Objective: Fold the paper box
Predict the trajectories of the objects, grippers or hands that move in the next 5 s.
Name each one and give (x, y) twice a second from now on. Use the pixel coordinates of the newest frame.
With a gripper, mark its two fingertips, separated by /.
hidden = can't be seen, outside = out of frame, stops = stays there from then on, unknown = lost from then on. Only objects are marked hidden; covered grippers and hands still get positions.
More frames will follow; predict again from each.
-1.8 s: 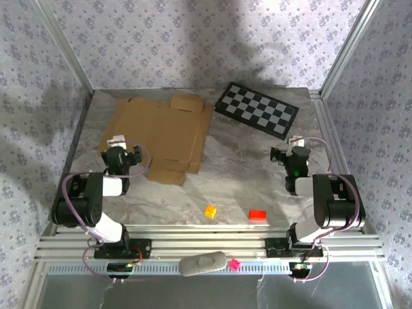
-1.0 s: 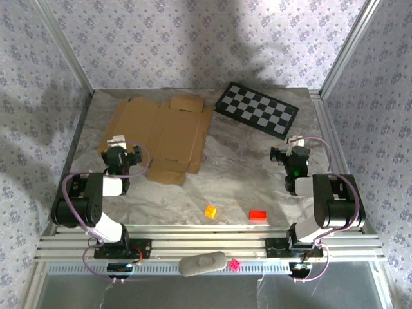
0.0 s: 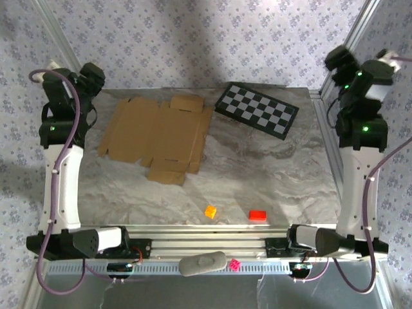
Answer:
brown cardboard box: (158, 136) (158, 136) (158, 136) (158, 137) (158, 136) (159, 129) (162, 128) (161, 128) (190, 115) (225, 105) (244, 120)
robot's left gripper: (83, 86)/(95, 70) (173, 150)/(178, 148) (175, 176)/(183, 173) (176, 180)/(188, 184) (175, 180)/(183, 185) (173, 161)/(173, 161) (164, 157)/(164, 157) (162, 156)/(162, 156) (136, 133)/(155, 136) (134, 105)/(153, 109) (145, 104)/(163, 108)
robot's right gripper: (339, 51)/(357, 73) (241, 131)/(254, 140) (228, 138)/(240, 147) (229, 135)/(241, 144) (234, 133)/(245, 142) (233, 128)/(244, 140) (199, 115)/(211, 130) (205, 122)/(212, 134) (200, 98)/(201, 99) (228, 86)/(228, 86) (237, 76)/(237, 77)

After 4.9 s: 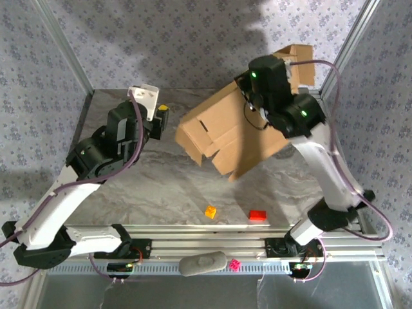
brown cardboard box: (248, 119) (229, 125) (210, 131) (194, 135) (191, 133) (190, 134) (188, 134) (193, 131) (200, 130) (199, 131) (193, 137)
robot's left gripper: (144, 103)/(162, 107) (145, 121)/(162, 123) (146, 121)/(163, 119) (139, 114)/(150, 105) (154, 122)/(162, 112) (161, 115)/(162, 113) (154, 113)/(162, 102) (114, 120)/(121, 112) (139, 128)/(155, 129) (138, 128)/(154, 131) (145, 129)/(146, 129)
robot's right gripper: (245, 77)/(245, 78) (213, 94)/(213, 95) (215, 96)/(215, 96) (192, 91)/(192, 91) (190, 93)/(190, 93) (189, 95)/(189, 96) (192, 96)/(192, 96) (204, 88)/(203, 89) (202, 83)/(202, 84) stops

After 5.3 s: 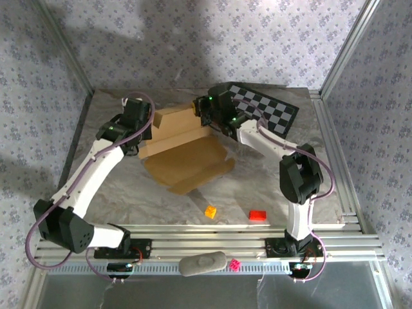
brown cardboard box: (184, 146) (184, 143) (182, 138) (187, 134) (183, 131) (179, 128) (176, 125) (177, 124) (182, 125) (185, 129) (179, 133)
robot's left gripper: (137, 127)/(137, 127) (135, 123)/(135, 123) (134, 116)/(134, 116) (134, 115)/(134, 115) (108, 122)/(122, 119) (111, 131)/(122, 127) (123, 106)/(134, 108) (138, 102)/(148, 107) (146, 107)/(147, 108) (148, 116)/(158, 122) (125, 135)/(144, 134)
robot's right gripper: (194, 104)/(194, 104) (195, 95)/(202, 106) (200, 108)/(216, 92) (202, 94)/(205, 90) (202, 102)/(202, 101) (204, 101)/(204, 101) (213, 98)/(213, 98) (214, 97)/(214, 97) (216, 95)/(216, 94) (215, 98)/(216, 98) (202, 97)/(202, 97)

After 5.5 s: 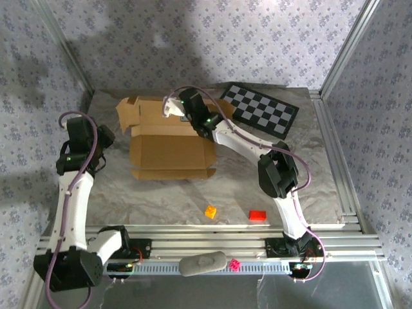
brown cardboard box: (174, 136) (182, 145) (182, 147) (183, 147) (183, 145) (186, 135) (192, 121) (193, 127) (190, 137) (184, 148) (182, 157)
robot's left gripper: (95, 141)/(105, 132) (103, 136)/(109, 131) (118, 137)/(127, 135) (120, 132)/(128, 131) (115, 132)/(124, 131) (99, 106)/(108, 102) (138, 75)/(145, 77) (147, 85)/(154, 89) (138, 109)/(147, 112) (122, 138)/(134, 139) (118, 146)/(130, 147)
robot's right gripper: (185, 99)/(185, 99) (186, 110)/(186, 110) (186, 112)/(187, 112) (187, 112)/(187, 112) (191, 110)/(191, 109) (206, 96)/(206, 95) (225, 87)/(225, 86) (224, 91)/(224, 90) (203, 101)/(203, 100) (187, 116)/(187, 115) (183, 117)/(183, 116)

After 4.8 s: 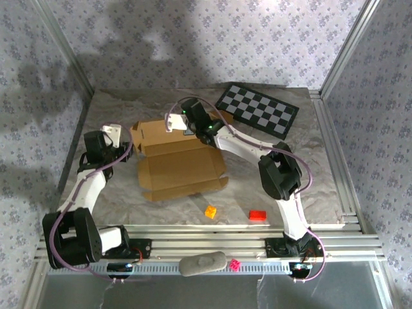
brown cardboard box: (181, 155) (183, 160) (187, 165) (185, 164) (183, 169) stops
robot's left gripper: (117, 143)/(129, 144) (120, 147)/(132, 147) (133, 144)/(143, 147) (134, 145)/(145, 148) (130, 147)/(142, 151) (126, 147)/(139, 150) (123, 147)/(137, 151) (123, 147)/(137, 151) (124, 145)/(138, 149) (128, 144)/(142, 148) (131, 146)/(143, 150)
robot's right gripper: (184, 116)/(184, 116) (183, 117)/(183, 117) (183, 120)/(183, 120) (184, 119)/(184, 119) (181, 124)/(181, 124) (182, 123)/(182, 123) (181, 124)/(181, 124) stops

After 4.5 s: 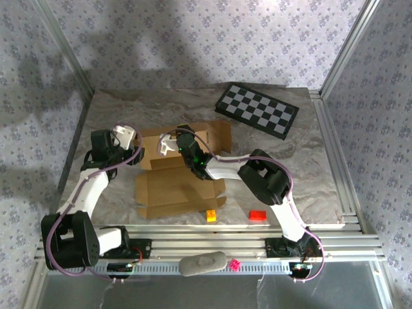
robot's left gripper: (128, 144)/(142, 148) (131, 146)/(143, 150) (126, 144)/(140, 148) (121, 148)/(135, 152) (114, 151)/(128, 153) (88, 143)/(100, 140) (99, 121)/(114, 118) (127, 125)/(135, 115) (144, 140)/(144, 125) (149, 134)/(148, 127) (147, 133)/(147, 133)

